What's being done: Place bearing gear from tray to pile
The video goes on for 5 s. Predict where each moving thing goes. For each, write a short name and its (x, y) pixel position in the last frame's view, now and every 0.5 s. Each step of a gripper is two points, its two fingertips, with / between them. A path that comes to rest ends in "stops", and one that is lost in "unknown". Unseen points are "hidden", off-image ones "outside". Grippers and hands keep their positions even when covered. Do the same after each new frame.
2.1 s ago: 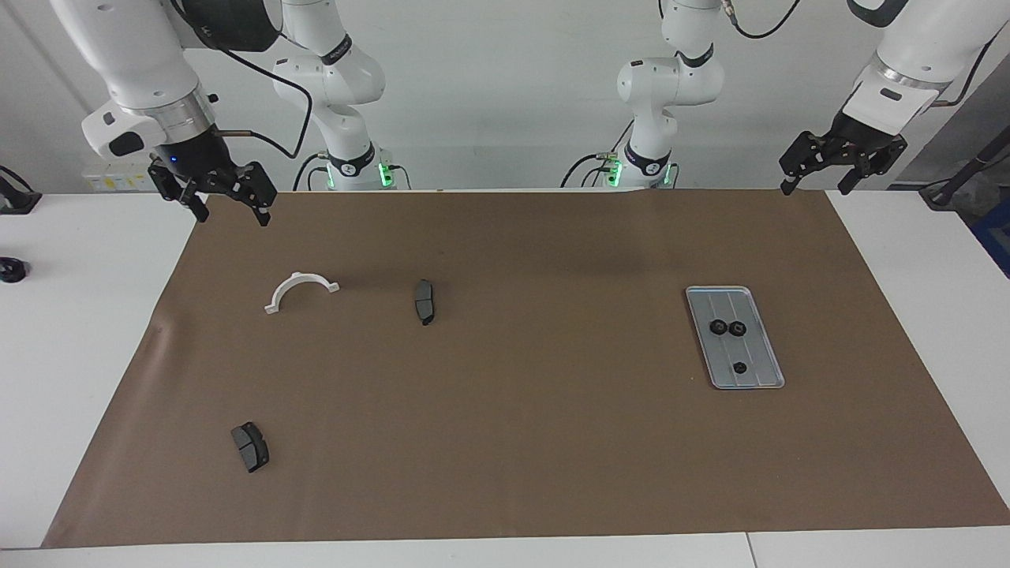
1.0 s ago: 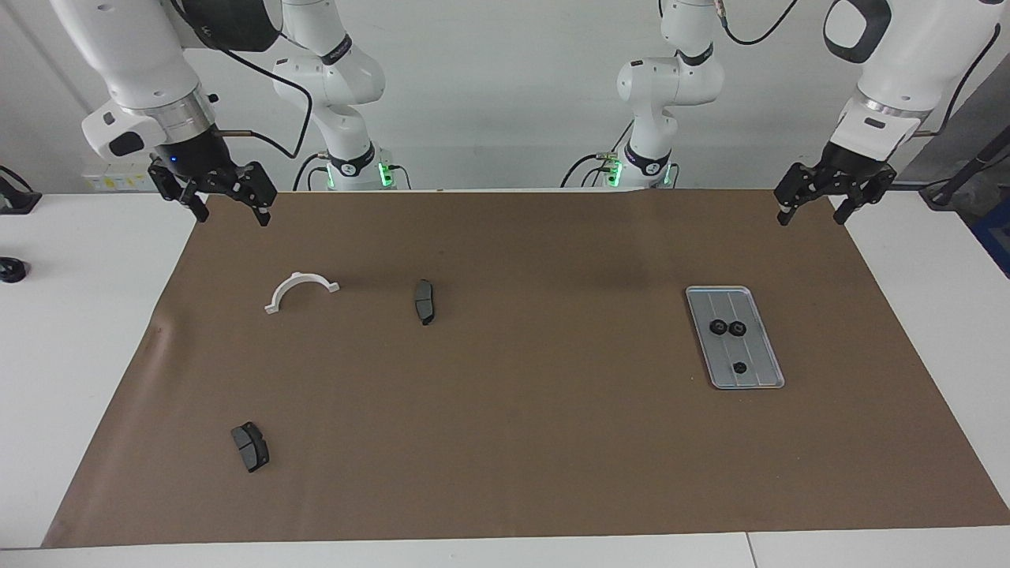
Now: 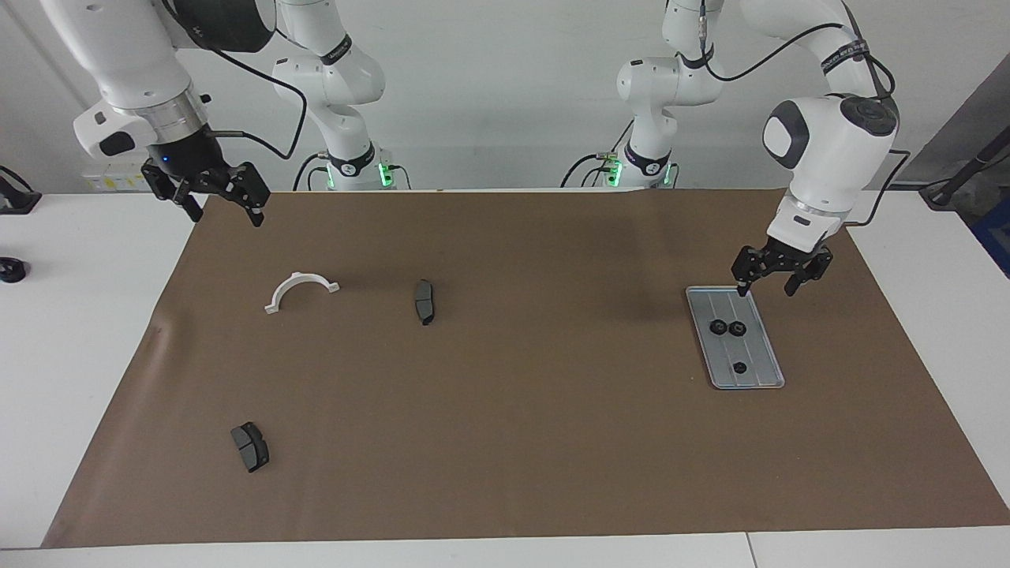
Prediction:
robot's left gripper: (743, 294)/(788, 293) (729, 310)/(760, 310) (718, 319)/(747, 318) (712, 328)/(740, 326) (707, 330)/(734, 329) stops

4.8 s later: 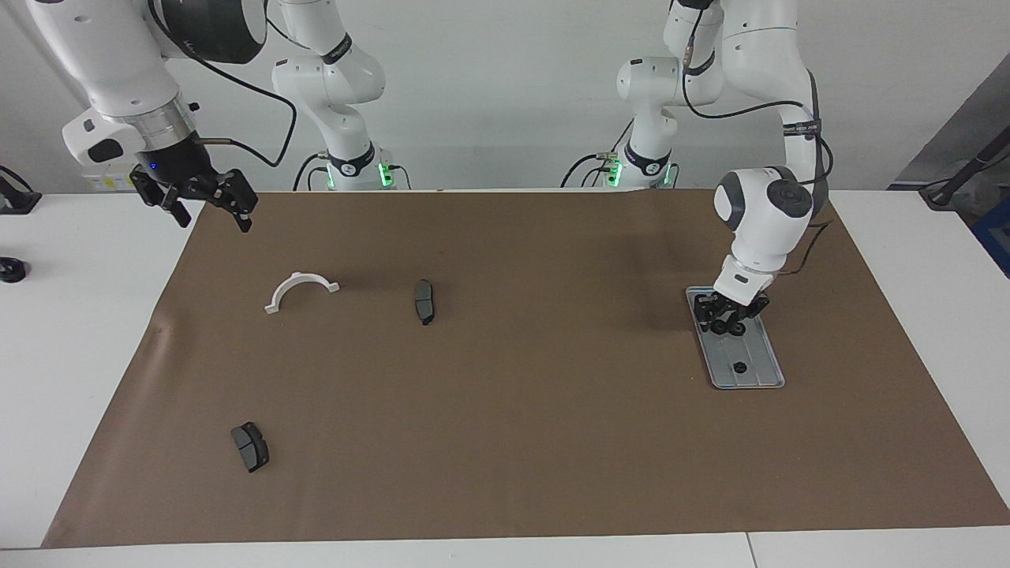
black bearing gear: (718, 327) (718, 327) (718, 327) (718, 327) (718, 327) (714, 326) (691, 325) (609, 325) (531, 348) (526, 361) (522, 368)
robot's left gripper: (705, 330)/(730, 328) (706, 330)/(731, 328) (706, 331)/(731, 329) (706, 330)/(731, 328) (705, 331)/(729, 329) (712, 332)/(727, 331) (701, 330)/(719, 330) (595, 325)/(612, 329) (521, 351)/(537, 356) (514, 358)/(529, 364) (505, 358)/(547, 372)

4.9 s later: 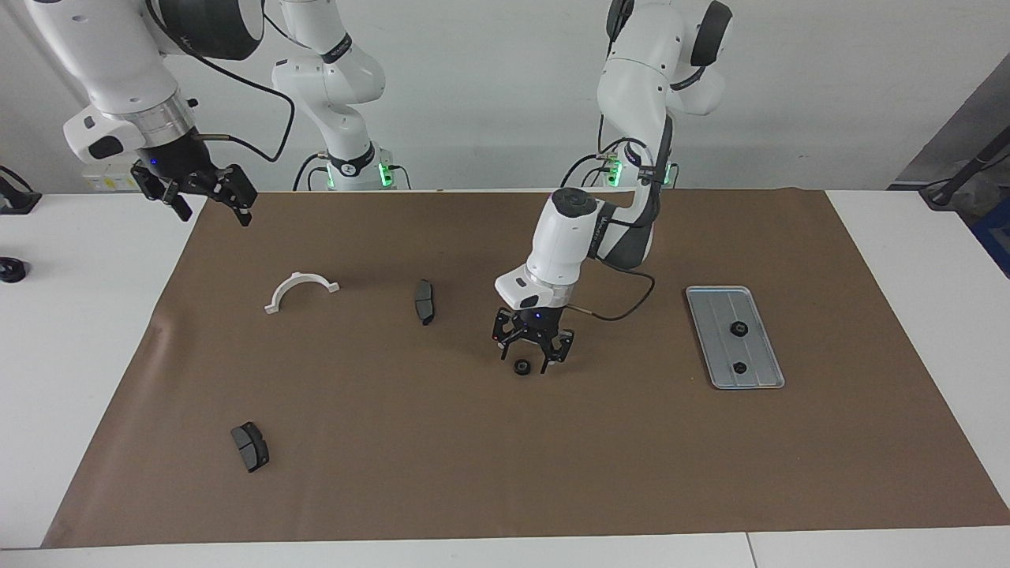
black bearing gear: (522, 368) (522, 368) (522, 368) (522, 368) (522, 368) (522, 368) (522, 368) (525, 368) (520, 368) (413, 376) (322, 369)
robot's left gripper: (505, 359)/(539, 370) (560, 352)/(607, 364) (667, 323)/(716, 329) (729, 323)/(773, 321) (732, 325)/(768, 323) (727, 324)/(761, 321) (729, 333)/(764, 331) (737, 335)/(766, 333) (732, 333)/(764, 331) (730, 331)/(756, 330) (734, 334)/(749, 333)
robot's right gripper: (189, 217)/(244, 221) (221, 229)/(277, 232) (354, 294)/(408, 296) (459, 342)/(507, 342) (504, 363)/(549, 360) (501, 367)/(540, 364) (506, 368)/(534, 365) (517, 365)/(533, 363) (515, 365)/(530, 363) (411, 371)/(429, 372) (296, 362)/(314, 361)

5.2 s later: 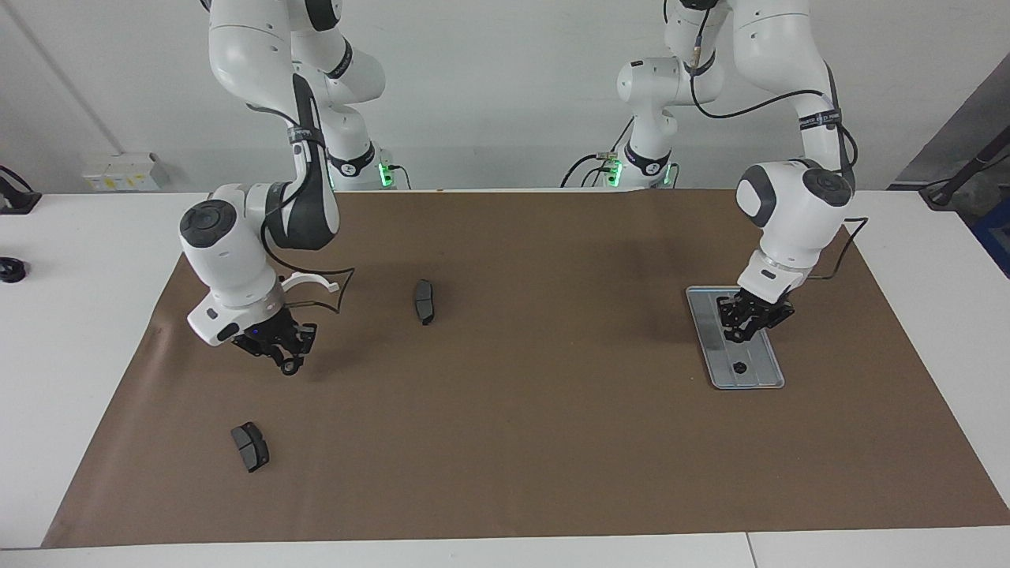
black bearing gear: (735, 333) (663, 340) (578, 353) (527, 372) (529, 387) (529, 388) (529, 388) (529, 388) (529, 388) (529, 388) (497, 389)
robot's left gripper: (730, 337)/(746, 338) (660, 343)/(678, 347) (568, 354)/(585, 360) (519, 372)/(535, 378) (513, 373)/(539, 383) (530, 369)/(575, 383) (611, 347)/(661, 355) (699, 331)/(745, 330) (715, 347)/(758, 343) (726, 363)/(768, 357) (730, 373)/(762, 369)
robot's right gripper: (282, 362)/(300, 361) (279, 363)/(297, 362) (265, 364)/(314, 361) (322, 354)/(372, 352) (353, 358)/(402, 356) (377, 366)/(426, 364) (464, 382)/(511, 378) (504, 385)/(549, 376) (508, 389)/(549, 380) (521, 392)/(539, 388) (507, 396)/(524, 392)

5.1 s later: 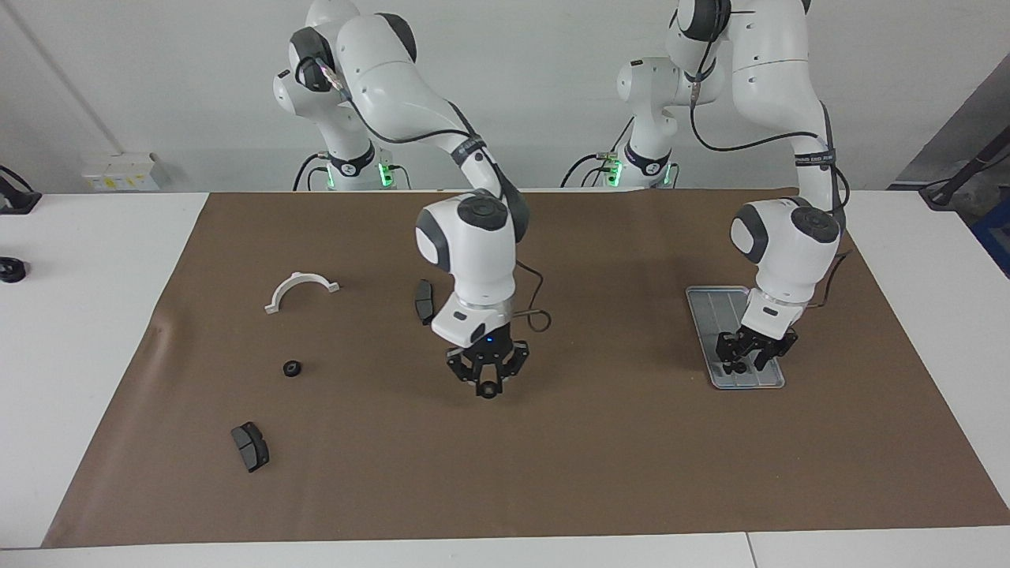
black bearing gear: (489, 390) (369, 338) (359, 334) (352, 333) (346, 333) (346, 333) hidden (346, 333) stops
small black bearing gear: (740, 368) (740, 368) (697, 365) (650, 362) (601, 360) (546, 364) (533, 368) stops
robot's left gripper: (729, 372)/(758, 368) (732, 371)/(753, 368) (738, 372)/(748, 370) (695, 364)/(707, 364) (596, 361)/(608, 363) (533, 363)/(545, 367) (532, 356)/(575, 367) (629, 306)/(679, 314) (722, 243)/(773, 246) (767, 191)/(822, 191) (752, 206)/(804, 206)
robot's right gripper: (484, 393)/(502, 390) (359, 339)/(378, 338) (333, 332)/(349, 331) (322, 329)/(361, 327) (302, 334)/(352, 332) (293, 338)/(348, 335) (363, 365)/(416, 362) (474, 371)/(521, 368) (510, 374)/(553, 368) (522, 376)/(544, 372) (528, 371)/(550, 367)

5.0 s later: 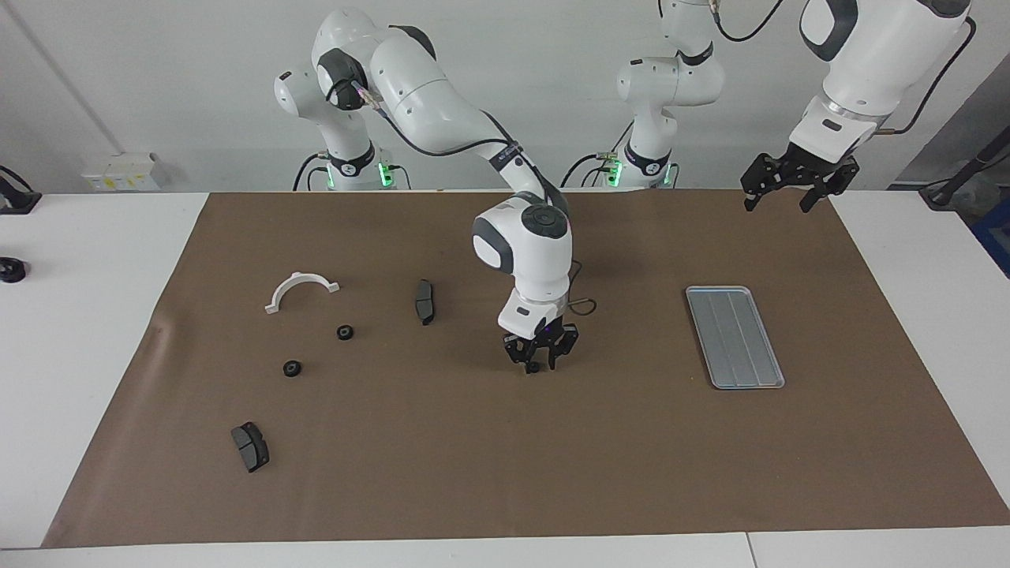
small black bearing gear: (533, 368) (533, 368) (536, 366) (528, 371) (430, 385) (344, 393) (330, 394) stops
robot's right gripper: (528, 371)/(550, 367) (524, 369)/(546, 365) (531, 367)/(542, 365) (528, 368)/(539, 367) (423, 391)/(437, 391) (326, 395)/(339, 394) (320, 392)/(341, 390) (289, 375)/(339, 373) (230, 293)/(287, 296) (182, 225)/(239, 231) (193, 228)/(250, 233)

